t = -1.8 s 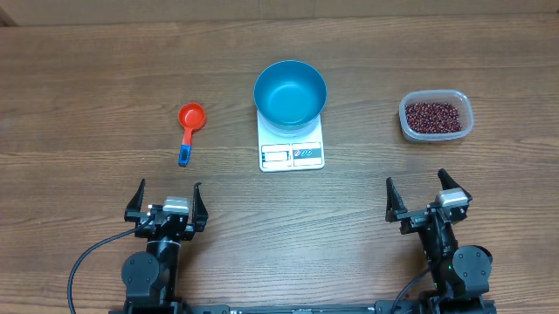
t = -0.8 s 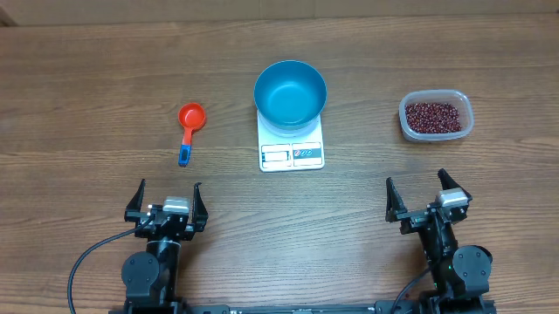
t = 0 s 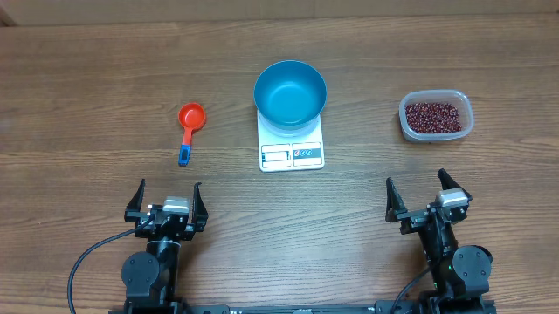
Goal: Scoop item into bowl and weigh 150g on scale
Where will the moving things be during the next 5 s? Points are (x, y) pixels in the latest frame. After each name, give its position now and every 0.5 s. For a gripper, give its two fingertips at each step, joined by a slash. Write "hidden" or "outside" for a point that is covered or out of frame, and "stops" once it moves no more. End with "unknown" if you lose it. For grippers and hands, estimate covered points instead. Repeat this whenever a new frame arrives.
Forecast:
robot's left gripper: (146, 181)/(195, 187) (147, 180)/(196, 186) (151, 179)/(200, 186) (151, 179)/(200, 184) (148, 179)/(198, 184) (149, 167)/(199, 173) (159, 137)/(206, 145) (165, 115)/(207, 116) (168, 103)/(206, 102) (155, 102)/(195, 102) (156, 106)/(191, 106)

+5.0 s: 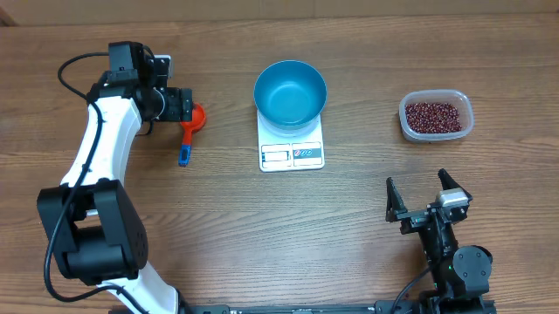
red measuring scoop with blue handle tip: (190, 130) (190, 130) (190, 130) (190, 130) (190, 130) (190, 130) (190, 130) (190, 129) (194, 122) (201, 111) (207, 100)
robot's left gripper: (156, 106)/(191, 106) (165, 119)/(192, 119) (172, 116)/(187, 116) (174, 113)/(185, 113) (175, 113)/(184, 113) (175, 113)/(184, 113) (176, 115)/(184, 115) (180, 115)/(185, 115) (187, 118)/(187, 118) (183, 114)/(184, 114) (200, 90)/(200, 90)

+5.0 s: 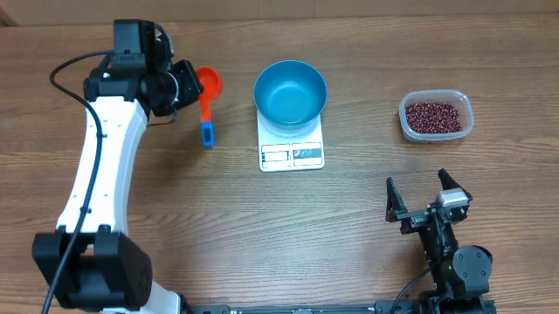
red measuring scoop with blue handle tip: (207, 100) (222, 117) (227, 121) (227, 117) (228, 114) (229, 115) (230, 118) (230, 119) (230, 119) (238, 120) (249, 121)
robot's left gripper: (200, 90)/(200, 90) (214, 112)/(214, 111) (215, 111)/(216, 111) (214, 107)/(214, 106) (214, 105)/(214, 105) (212, 116)/(212, 115) (213, 117)/(213, 116) (213, 117)/(213, 117) (213, 117)/(213, 117) (213, 116)/(213, 116) (218, 118)/(218, 117)
robot's right gripper: (391, 179)/(438, 171) (391, 179)/(438, 171) (391, 179)/(438, 171) (391, 179)/(438, 171) (391, 179)/(438, 171) (391, 179)/(438, 171) (381, 183)/(424, 171) (367, 194)/(404, 174) (364, 200)/(400, 178) (362, 191)/(397, 170) (362, 167)/(396, 152)

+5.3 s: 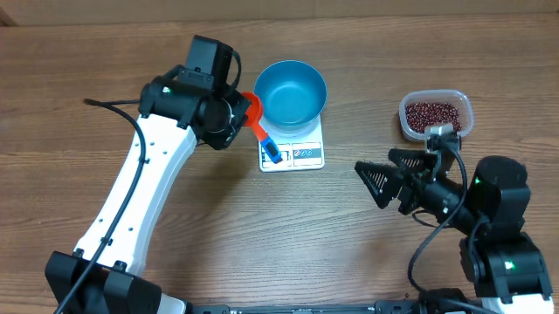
red measuring scoop with blue handle tip: (256, 122) (277, 123) (279, 121) (284, 124) (289, 127) (293, 128) (293, 128) (296, 131) (356, 138) (413, 145) (450, 152)
robot's left gripper: (238, 121)/(239, 121) (258, 129)/(258, 129) (261, 130)/(261, 130) (274, 136)/(274, 136) (276, 137)/(276, 137) (275, 137)/(275, 137) (275, 137)/(275, 137) (272, 141)/(278, 123) (239, 104)/(262, 94) (266, 93)/(292, 99) (286, 105)/(328, 125)
robot's right gripper: (359, 164)/(388, 152) (335, 129)/(351, 130) (311, 130)/(327, 132) (297, 133)/(309, 137) (293, 133)/(300, 136) (292, 133)/(296, 135) (294, 132)/(294, 132) (296, 135)/(296, 135) (340, 144)/(340, 144) (420, 146)/(420, 146) (446, 154)/(446, 154)

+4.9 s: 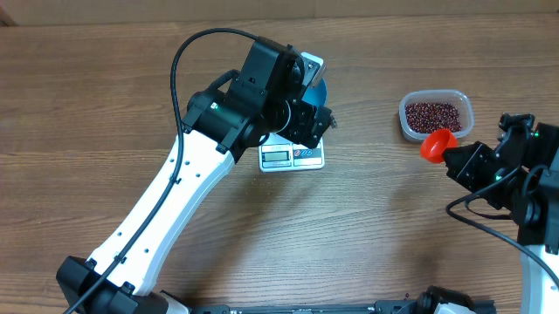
robot's left gripper: (289, 104)/(328, 122) (287, 113)/(320, 129) (300, 137)/(300, 137) (307, 161)/(307, 161) (307, 163)/(307, 163) (306, 167)/(306, 167) (302, 161)/(302, 161) (304, 155)/(304, 155) (298, 151)/(298, 151) stops

